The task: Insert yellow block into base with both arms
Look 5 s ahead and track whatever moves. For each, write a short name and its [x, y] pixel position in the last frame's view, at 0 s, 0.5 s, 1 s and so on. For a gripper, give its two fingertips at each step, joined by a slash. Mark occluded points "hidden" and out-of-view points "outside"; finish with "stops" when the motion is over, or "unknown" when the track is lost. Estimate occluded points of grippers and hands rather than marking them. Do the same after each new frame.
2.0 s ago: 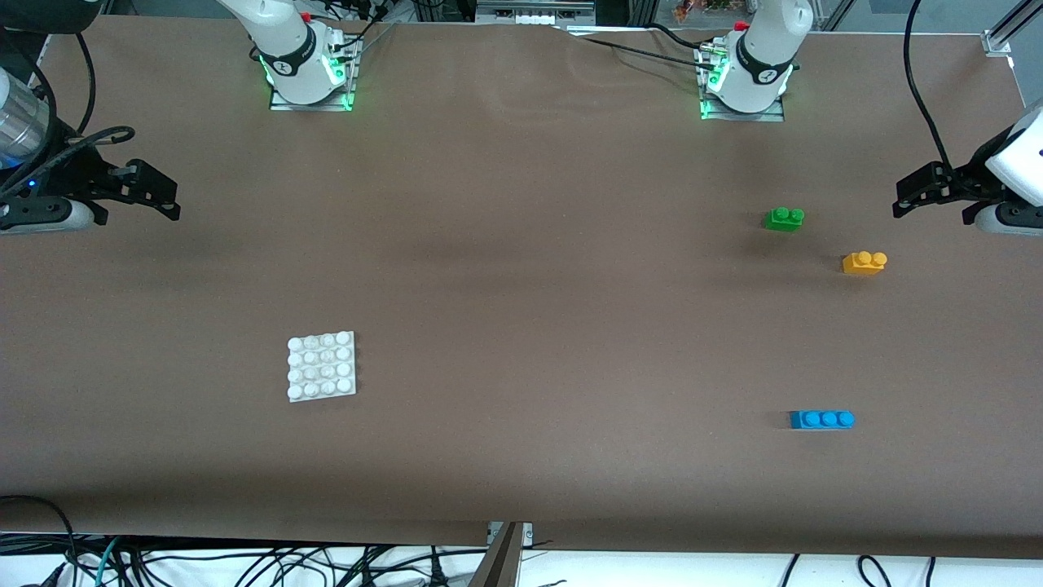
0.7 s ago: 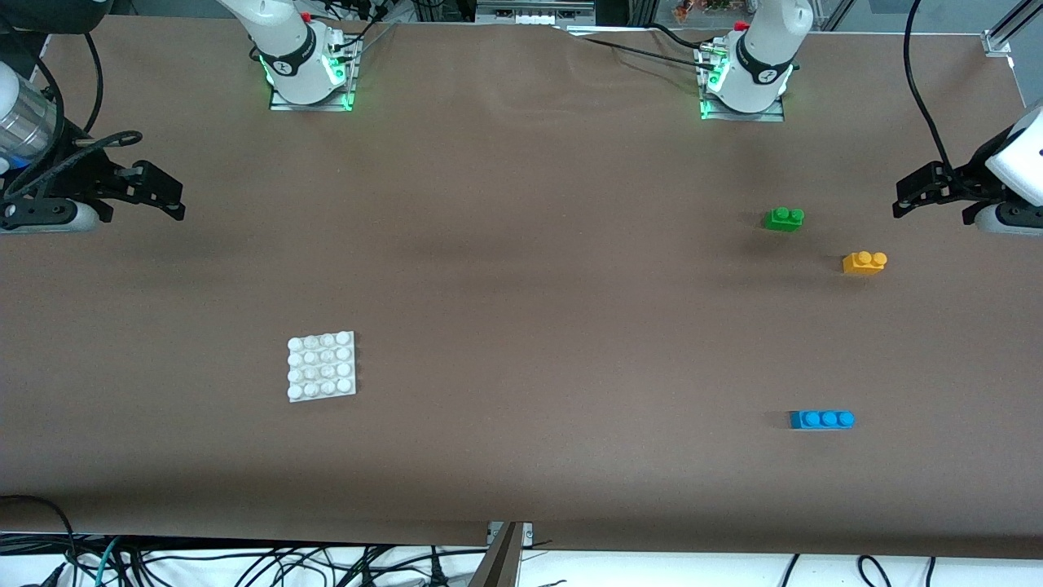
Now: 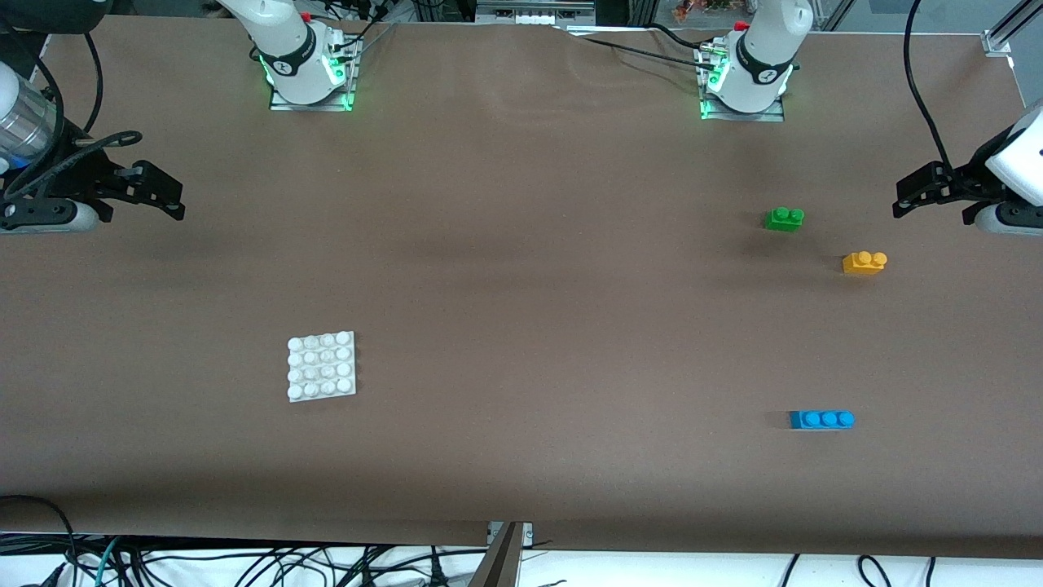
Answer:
robot's right gripper: [113, 216]/[178, 214] [113, 215]/[178, 213] [114, 215]/[178, 213] [114, 215]/[178, 214] [114, 215]/[178, 214] [114, 215]/[178, 214] [114, 215]/[179, 214] [114, 216]/[178, 214] [109, 218]/[173, 217] [121, 234]/[181, 234] [198, 297]/[251, 294]

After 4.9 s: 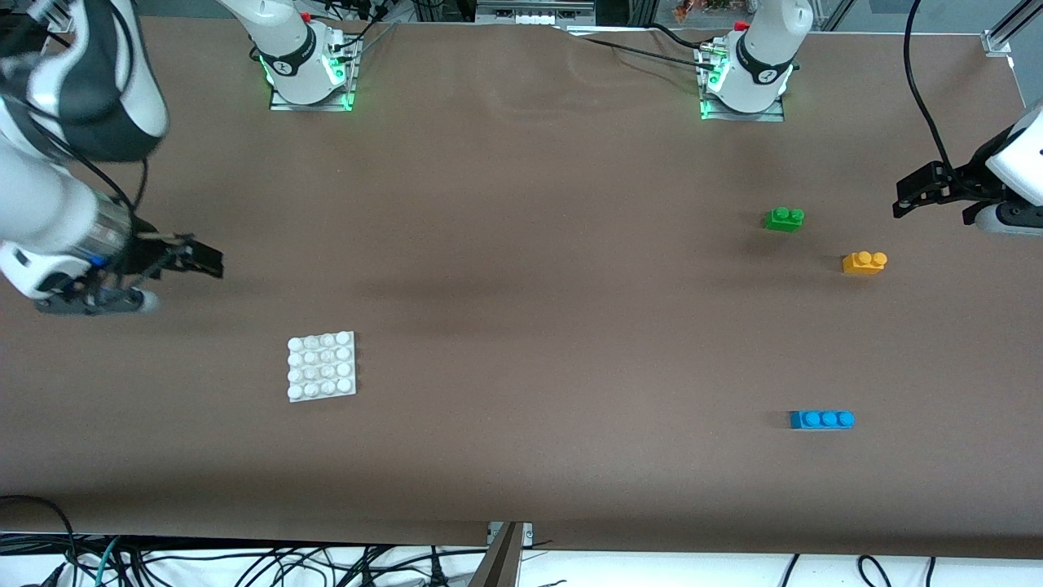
white studded base plate: [321, 367] [321, 367] [321, 367] [321, 367] [322, 367] [323, 369] [324, 370] [377, 357] [437, 342] [498, 326] [532, 327]
robot's right gripper: [166, 276]/[222, 275] [246, 326]/[291, 323] [256, 348]/[298, 348] [269, 358]/[310, 358] [279, 363]/[319, 363] [288, 367]/[319, 367] [291, 367]/[320, 368] [348, 356]/[377, 358] [415, 334]/[445, 334] [468, 320]/[496, 320] [511, 307]/[539, 308]

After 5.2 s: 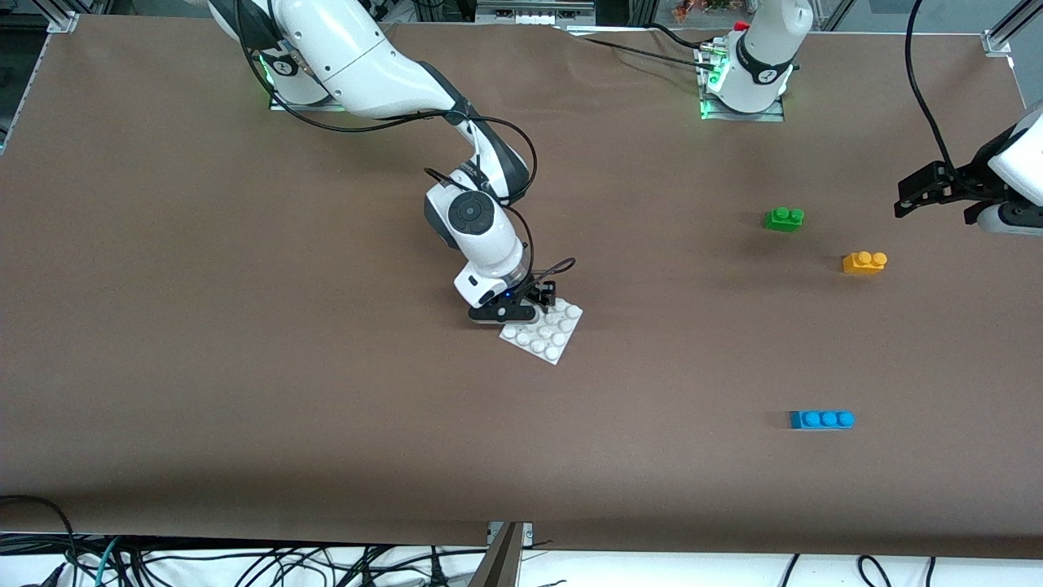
white studded base plate: [541, 328] [546, 332] [571, 313] [582, 305] stops
robot's left gripper: [899, 211]/[963, 216] [899, 211]/[963, 216] [899, 211]/[964, 216] [898, 210]/[963, 215] [900, 210]/[965, 215] [902, 210]/[967, 215] [911, 226]/[973, 228] [903, 272]/[954, 275] [877, 263]/[922, 269] [861, 259]/[906, 266] [852, 261]/[895, 268]
robot's right gripper: [516, 308]/[544, 308] [518, 316]/[546, 313] [543, 302]/[571, 292] [555, 301]/[583, 288] [502, 344]/[538, 336] [364, 358]/[412, 356] [210, 252]/[268, 251] [155, 229]/[214, 226] [120, 230]/[182, 231] [115, 229]/[177, 230] [113, 237]/[174, 239]

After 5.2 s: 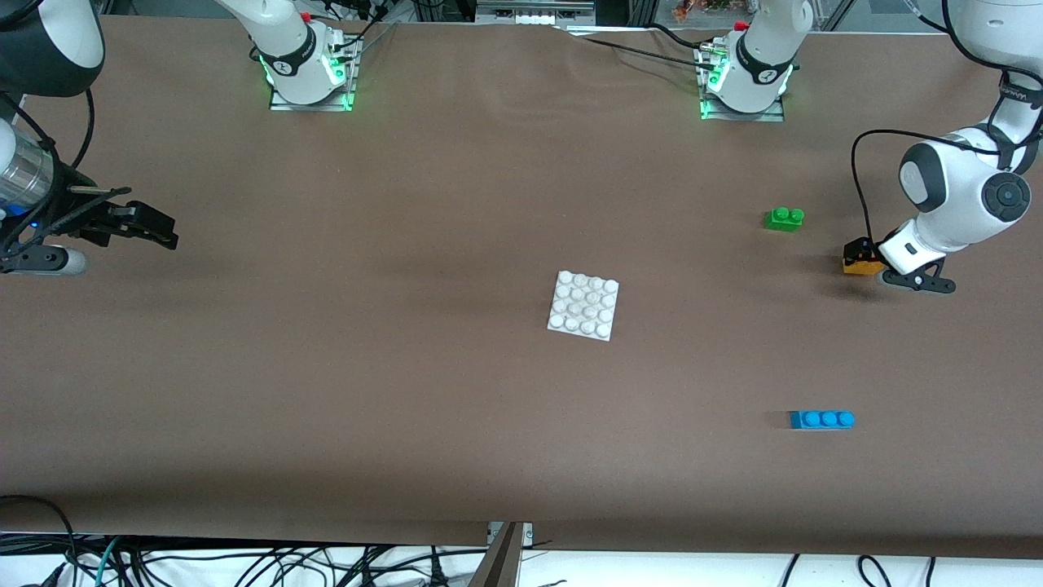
yellow block: [864, 263] [864, 263] [860, 266] [837, 277] [781, 284] hidden hidden hidden hidden hidden hidden
robot's left gripper: [850, 262]/[893, 269] [850, 265]/[881, 271] [846, 265]/[876, 273] [826, 272]/[861, 284] [735, 286]/[770, 296] [622, 292]/[655, 299] [577, 296]/[608, 302] [574, 292]/[604, 299] [574, 292]/[603, 299] [570, 294]/[599, 300] [565, 293]/[605, 301]

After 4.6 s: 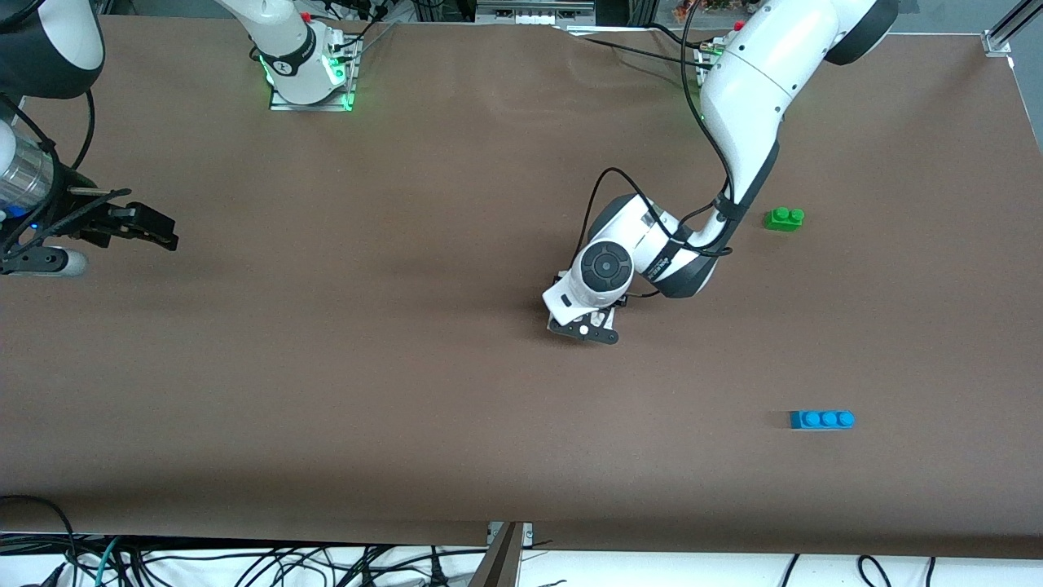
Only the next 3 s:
robot's left gripper: [570, 294]/[599, 300] [564, 291]/[606, 299] [588, 279]/[637, 284] [731, 276]/[793, 272] [879, 249]/[945, 250] [841, 207]/[906, 213] [851, 211]/[915, 216]

